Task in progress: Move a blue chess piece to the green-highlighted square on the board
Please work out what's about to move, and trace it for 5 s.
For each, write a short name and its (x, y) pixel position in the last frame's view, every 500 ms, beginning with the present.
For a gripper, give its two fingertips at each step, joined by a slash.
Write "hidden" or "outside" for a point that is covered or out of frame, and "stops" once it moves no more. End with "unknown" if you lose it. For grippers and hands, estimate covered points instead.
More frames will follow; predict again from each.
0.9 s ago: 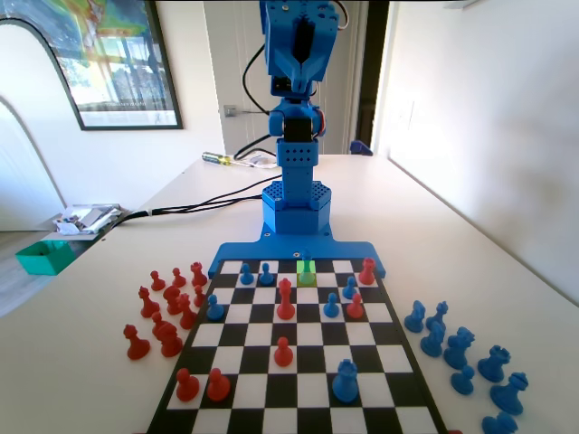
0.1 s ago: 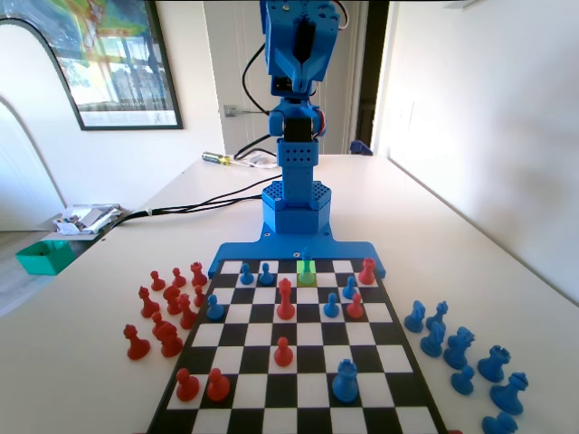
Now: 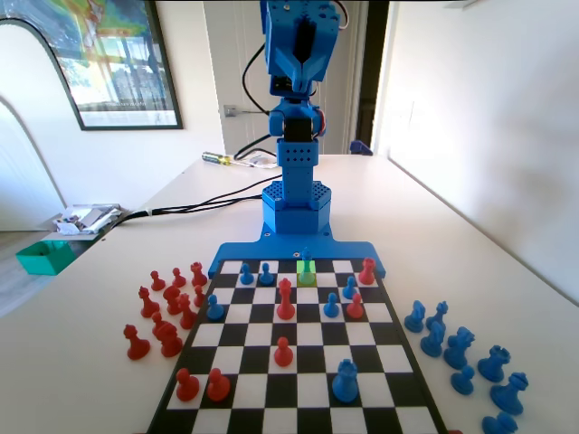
blue chess king: (307, 268) (307, 268) (307, 268) (307, 268) (307, 268) (307, 268) (307, 268) (307, 266) (306, 256) stops
gripper: (295, 108)/(298, 108) (304, 78)/(304, 78) (289, 183)/(292, 183) (299, 241)/(308, 233) (303, 264)/(312, 255) (307, 276)/(316, 267) (306, 282)/(314, 273) (306, 282)/(308, 280) (304, 272)/(306, 270) (306, 266)/(307, 264) (307, 270)/(311, 265)

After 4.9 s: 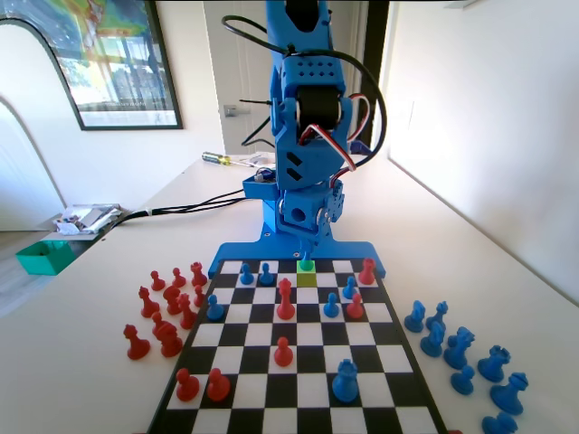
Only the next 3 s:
gripper: (308, 270)/(311, 265) (307, 263)/(311, 257) (306, 230)/(311, 225) (302, 153)/(302, 153) (291, 102)/(291, 102) (290, 121)/(290, 121) (291, 110)/(291, 110)

